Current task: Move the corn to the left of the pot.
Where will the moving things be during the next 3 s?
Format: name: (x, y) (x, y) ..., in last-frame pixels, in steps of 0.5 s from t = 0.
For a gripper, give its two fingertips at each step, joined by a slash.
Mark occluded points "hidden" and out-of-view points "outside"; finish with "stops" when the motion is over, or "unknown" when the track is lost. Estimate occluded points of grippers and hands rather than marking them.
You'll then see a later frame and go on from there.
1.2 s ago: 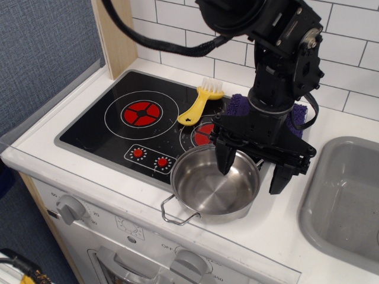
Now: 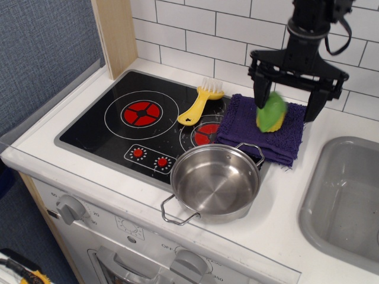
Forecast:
green and yellow toy corn: (271, 112) (253, 109) (236, 106) (218, 104) (199, 115) (179, 131) (167, 140)
black robot gripper: (260, 108)/(308, 121) (241, 106)/(285, 118) (221, 104)/(262, 115) (202, 102)/(239, 111) (181, 116)/(219, 125) (160, 134)/(201, 142) (147, 145)/(189, 153)

